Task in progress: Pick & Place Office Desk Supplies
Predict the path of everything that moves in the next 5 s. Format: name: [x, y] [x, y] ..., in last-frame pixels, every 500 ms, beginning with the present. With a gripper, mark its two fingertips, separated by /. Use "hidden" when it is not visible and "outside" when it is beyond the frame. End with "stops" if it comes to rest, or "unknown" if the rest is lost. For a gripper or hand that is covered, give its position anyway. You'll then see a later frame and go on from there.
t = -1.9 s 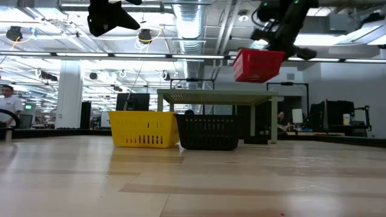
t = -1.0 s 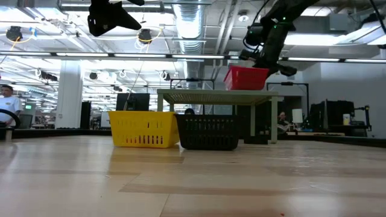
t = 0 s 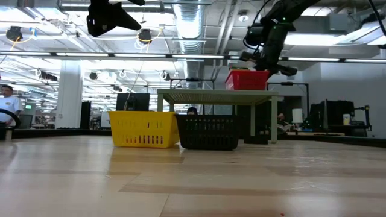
robot's left gripper: [140, 27]/[143, 5] [140, 27]/[143, 5] [140, 27]/[143, 5] [140, 27]/[143, 5] [140, 27]/[143, 5] [142, 25]/[145, 2] [142, 25]/[145, 2] [142, 25]/[145, 1] [143, 26]/[147, 4] [143, 27]/[148, 4] [145, 29]/[151, 7]
robot's right gripper: [258, 89]/[258, 89] [259, 89]/[259, 89] [257, 91]/[258, 91] [256, 90]/[260, 92] [263, 86]/[267, 87] [260, 86]/[264, 87] [261, 86]/[264, 87] [266, 76]/[270, 77] [275, 39]/[279, 41] [296, 50]/[297, 52] [280, 100]/[282, 100]

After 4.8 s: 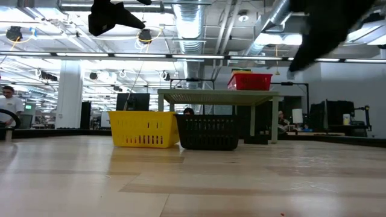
small black stapler: [256, 140] [256, 140] [256, 140] [256, 140] [256, 140] [260, 118] [268, 75] [250, 42] [213, 61] hidden hidden
robot's left gripper: [144, 27]/[150, 5] [144, 28]/[151, 5] [145, 23]/outside [153, 11]/outside [155, 8]/outside [155, 8]/outside [155, 7]/outside [131, 31]/[137, 6] [132, 31]/[138, 6] [128, 29]/[133, 3] [129, 23]/outside
robot's right gripper: [289, 70]/[290, 71] [265, 130]/[269, 129] [254, 113]/[266, 116] [253, 125]/[269, 128] [256, 143]/[271, 144] [263, 141]/[264, 141] [278, 86]/[278, 86] [263, 30]/[263, 30] [223, 81]/[223, 81] [220, 84]/[227, 90] [218, 75]/[232, 86]

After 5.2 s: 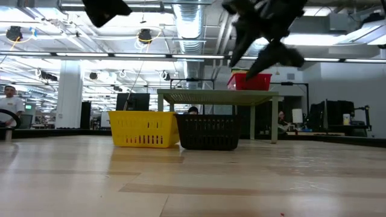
black plastic basket: [209, 131] [209, 131] [209, 131] [209, 131] [209, 131] [209, 131] [209, 131] [211, 130] [213, 111] [212, 66] [185, 33]
robot's left gripper: [130, 14]/outside [183, 12]/outside [196, 58]/[196, 36] [218, 91]/[220, 76] [222, 107]/[225, 100] [217, 111]/[219, 108] [215, 125]/[216, 126] [212, 130]/[213, 130] [221, 111]/[221, 111] [212, 52]/[212, 52] [185, 17]/[185, 17]
robot's right gripper: [232, 68]/[245, 79] [269, 40]/[282, 51] [281, 34]/[293, 45] stops

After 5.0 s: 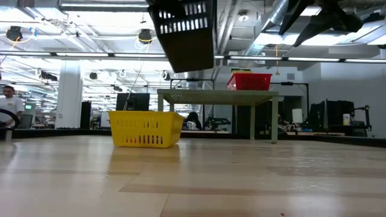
black plastic basket: [185, 33] [184, 54] [189, 70] [192, 78] [190, 74] [189, 77] [188, 81] stops
robot's left gripper: [185, 17]/[185, 17] [183, 42]/[183, 42] [188, 57]/[188, 57] [189, 76]/[189, 76] [190, 60]/[190, 60] [187, 63]/[186, 64] [194, 56]/[197, 54] [200, 58]/[211, 53] [202, 74]/[212, 70] [204, 81]/[210, 79] [206, 78]/[209, 77]
robot's right gripper: [281, 34]/[294, 45] [280, 34]/[293, 45] [278, 35]/[291, 45] [278, 35]/[291, 46] [276, 38]/[289, 48] [276, 38]/[289, 48] [276, 38]/[289, 48] [277, 40]/[290, 50] stops

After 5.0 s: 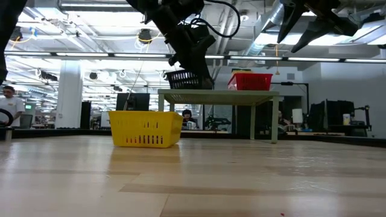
black plastic basket: [189, 81] [190, 81] [190, 80] [190, 80] [189, 80] [191, 81] [196, 80] [195, 75] [194, 73] [198, 79] [201, 82]
robot's left gripper: [206, 78]/[209, 77] [202, 77]/[204, 77] [197, 74]/[199, 74] [201, 67]/[207, 65] [203, 73]/[208, 72] [204, 79]/[206, 79] [205, 77]/[205, 77] [202, 68]/[202, 68] [198, 64]/[198, 64] [204, 75]/[204, 75] [205, 77]/[205, 77]
robot's right gripper: [279, 43]/[292, 51] [279, 43]/[292, 52] [279, 43]/[292, 52] [280, 42]/[293, 51] [280, 42]/[293, 51] [282, 43]/[295, 52] [282, 43]/[295, 52] [284, 43]/[297, 52] [285, 50]/[299, 57] [285, 53]/[298, 60] [284, 53]/[298, 60]

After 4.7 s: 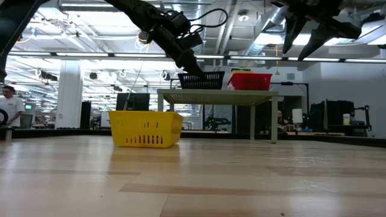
robot's left gripper: [206, 77]/[206, 77] [205, 77]/[205, 77] [204, 78]/[204, 78] [206, 77]/[206, 77] [206, 77]/[207, 77] [205, 77]/[205, 77] [206, 75]/[206, 75] [211, 46]/[212, 44] [168, 2]/outside [114, 74]/[131, 66] [155, 69]/[167, 55]
robot's right gripper: [285, 53]/[298, 60] [284, 53]/[298, 60] [284, 53]/[298, 60] [284, 53]/[298, 60] [285, 52]/[299, 59] [286, 52]/[300, 59] [286, 52]/[300, 59] [285, 52]/[299, 59] [283, 47]/[297, 55] [282, 40]/[296, 49] [284, 38]/[298, 48]

